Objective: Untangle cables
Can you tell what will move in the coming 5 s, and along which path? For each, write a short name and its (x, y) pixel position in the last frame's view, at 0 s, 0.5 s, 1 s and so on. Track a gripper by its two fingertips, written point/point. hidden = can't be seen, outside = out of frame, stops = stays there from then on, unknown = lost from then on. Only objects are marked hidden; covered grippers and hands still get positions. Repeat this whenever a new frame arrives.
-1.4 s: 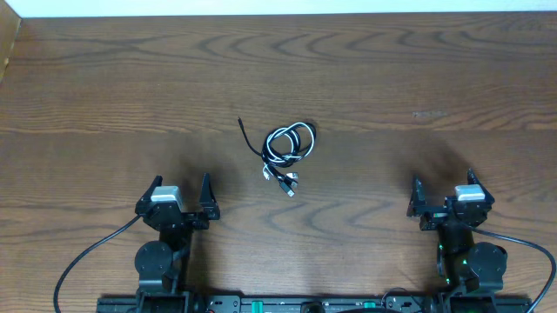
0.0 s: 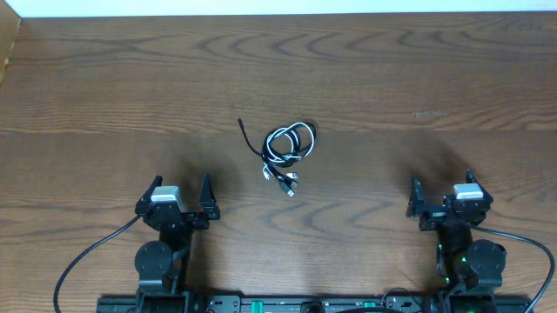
robot's left gripper: (163, 177)/(207, 176) (157, 177)/(203, 175) (154, 176)/(196, 169) (189, 169)/(229, 179) (208, 168)/(243, 169) (229, 154)/(240, 152) (239, 160)/(240, 159) (235, 159)/(237, 158) (219, 164)/(251, 153) stops
robot's right gripper: (414, 176)/(463, 172) (414, 176)/(463, 172) (414, 176)/(463, 172) (404, 183)/(451, 175) (411, 153)/(462, 140) (388, 155)/(428, 144) (390, 157)/(390, 157) (320, 170)/(323, 169) (282, 183)/(314, 172) stops

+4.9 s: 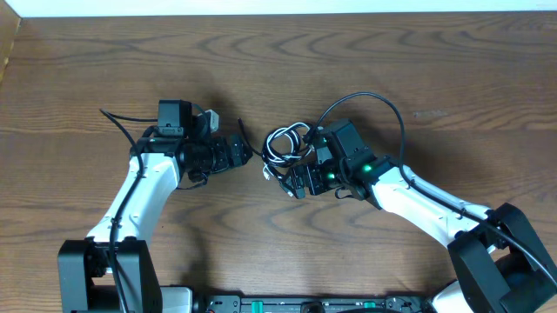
black cable: (280, 153) (280, 153) (280, 153) (280, 153) (280, 153) (280, 153) (280, 153) (280, 154) (284, 162) (295, 184) (295, 184)
white cable: (288, 148) (288, 148) (288, 148) (288, 148) (288, 148) (288, 148) (288, 148) (288, 149) (290, 160) (299, 185) (299, 185)
robot's left gripper: (219, 164)/(251, 153) (219, 164)/(251, 153) (219, 164)/(251, 153) (219, 163)/(251, 153) (211, 163)/(245, 153) (210, 163)/(244, 153) (210, 163)/(244, 153) (209, 164)/(243, 154) (195, 168)/(231, 158) (186, 171)/(223, 161) (185, 171)/(223, 161)
robot's right gripper: (284, 182)/(315, 172) (284, 182)/(315, 172) (284, 182)/(315, 172) (283, 180)/(314, 170) (277, 138)/(277, 138) (277, 137)/(277, 137) (259, 125)/(273, 119) (256, 151)/(265, 146) (262, 167)/(264, 166) (280, 197)/(287, 190) (272, 177)/(291, 160)

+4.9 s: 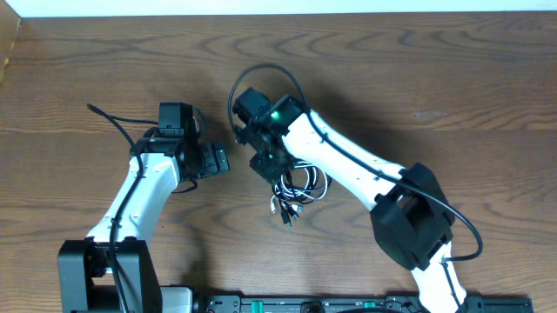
black cable: (295, 184) (295, 184) (292, 184) (271, 174) (271, 174) (271, 174) (271, 174) (269, 173) (262, 170) (257, 168) (256, 168)
white cable: (299, 185) (299, 185) (297, 186) (274, 171) (274, 171) (274, 171) (274, 171) (272, 170) (266, 167) (261, 165) (261, 165)
robot's left gripper: (185, 171)/(223, 161) (185, 171)/(223, 161) (185, 171)/(223, 161) (189, 171)/(226, 161) (199, 175)/(235, 165) (242, 156)/(250, 155) (251, 160)/(262, 159) (246, 168)/(258, 166) (231, 167)/(243, 163) stops
robot's right gripper: (268, 177)/(283, 162) (313, 176)/(338, 167) (316, 176)/(316, 176) (278, 153)/(282, 148) (264, 147)/(284, 121) (297, 165)/(323, 154) (282, 199)/(304, 185) (283, 204)/(305, 182) (278, 195)/(301, 167) (297, 177)/(314, 160) (278, 188)/(285, 176)

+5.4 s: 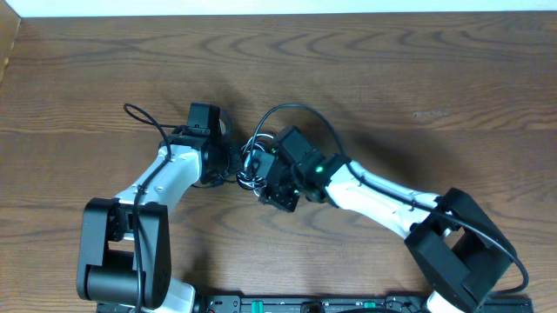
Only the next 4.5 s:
white cable: (260, 165) (260, 163) (260, 162) (258, 157) (256, 154) (257, 155) stops
robot's right gripper: (261, 201)/(267, 187) (267, 197)/(270, 192) (283, 196)/(283, 196) (284, 192)/(284, 192) (278, 176)/(278, 176) (263, 188)/(263, 188) (252, 189)/(262, 175) (287, 151)/(301, 139) (281, 170)/(293, 155) (271, 185)/(283, 163)

